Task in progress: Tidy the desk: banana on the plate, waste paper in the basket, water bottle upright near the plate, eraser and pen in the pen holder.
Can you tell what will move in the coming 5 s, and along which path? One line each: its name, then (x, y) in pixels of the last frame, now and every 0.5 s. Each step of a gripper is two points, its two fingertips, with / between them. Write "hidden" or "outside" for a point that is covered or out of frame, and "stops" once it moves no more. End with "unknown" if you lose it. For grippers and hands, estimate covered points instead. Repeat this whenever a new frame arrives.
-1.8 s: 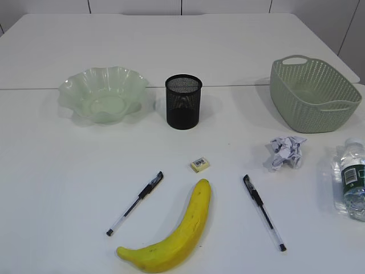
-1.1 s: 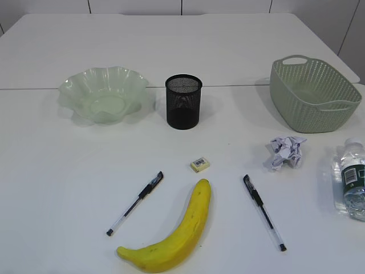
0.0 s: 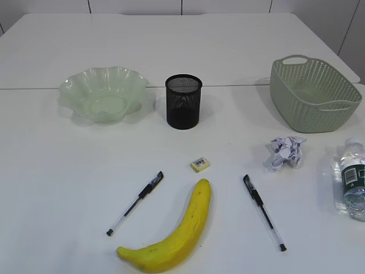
robot's left gripper: outside outside outside (58, 67)/(79, 78) (146, 154)/(165, 170) (158, 176)/(177, 191) (168, 205)/(186, 223) (194, 213)/(214, 232) (197, 219)/(218, 235) (196, 225)/(218, 241) (196, 233)/(215, 247)

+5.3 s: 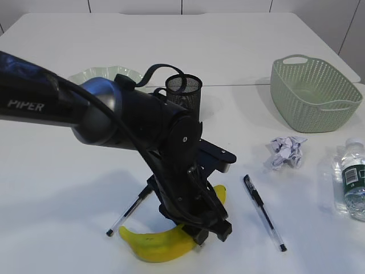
yellow banana: (179, 232) (168, 152) (66, 51) (85, 61) (96, 82) (103, 84) (110, 87) (115, 90) (113, 92) stops
robot's left gripper: (199, 236)/(211, 245) (187, 155)/(198, 163) (87, 47)/(98, 49) (100, 54)/(110, 53) (110, 74)/(119, 72) (113, 76)/(122, 74) (112, 76)/(123, 74) (110, 79)/(126, 75) (106, 65)/(121, 62) (101, 46)/(107, 45) (90, 56)/(95, 55)

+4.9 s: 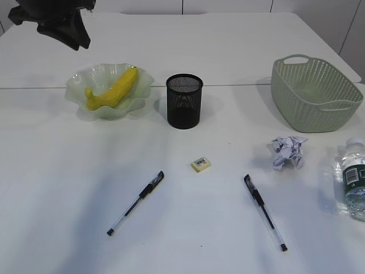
robot's left gripper: (90, 49)/(96, 48) (54, 76)/(60, 76) (17, 136)/(25, 136) (7, 153)/(15, 153) (8, 150)/(16, 149) (9, 145)/(17, 144) (8, 144)/(17, 143) (6, 143)/(15, 143) (13, 141)/(21, 141) stops
robot's right gripper: outside (351, 125)/outside (307, 100)/(335, 106) (276, 133)/(303, 132) (276, 142)/(312, 143) (282, 144)/(317, 144) (279, 144)/(313, 144) (277, 149)/(310, 150) (266, 145)/(298, 148) (266, 151)/(294, 154) (277, 158)/(285, 159)

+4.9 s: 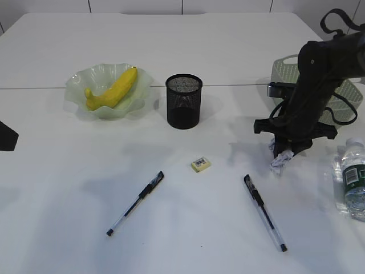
crumpled paper ball: (282, 154) (289, 113) (309, 58) (331, 47) (324, 63) (316, 93) (314, 100) stops
robot's right gripper: (276, 159)/(284, 159) (282, 115)/(290, 115) (302, 39)/(310, 39) (335, 44)/(342, 45) (316, 65)/(332, 67) (312, 64)/(338, 67) (328, 47)/(356, 47) (352, 70)/outside (350, 149)/outside outside (355, 161)/outside

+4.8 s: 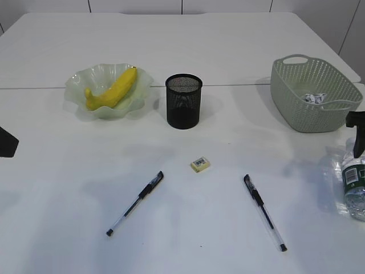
robot's left gripper: (13, 146)/(22, 146) (13, 144)/(22, 144) (14, 142)/(23, 142) (14, 139)/(23, 139) (15, 136)/(24, 136) (15, 136)/(24, 136) stops
robot's right gripper: (359, 157)/outside (346, 155)/outside (341, 161)/outside (338, 163)/outside (337, 167)/outside (342, 171)/(364, 176) (352, 149)/outside outside outside outside outside

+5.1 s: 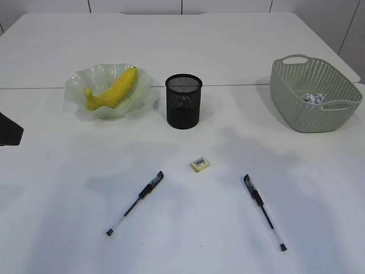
water bottle with green label: hidden (335, 45) (330, 44) (329, 44) (328, 45) (328, 45) (327, 44) (323, 39) (316, 35) (310, 34) (305, 33)
robot's left gripper: (18, 135)/(27, 134) (41, 124)/(49, 123) (55, 111)/(62, 111) (4, 145)/(13, 147) (9, 93)/(19, 94) (35, 26)/(44, 28) (112, 22)/(122, 24) (218, 39)/(229, 42) (258, 49)/(274, 55) (272, 31)/(309, 43) (278, 22)/(328, 38)

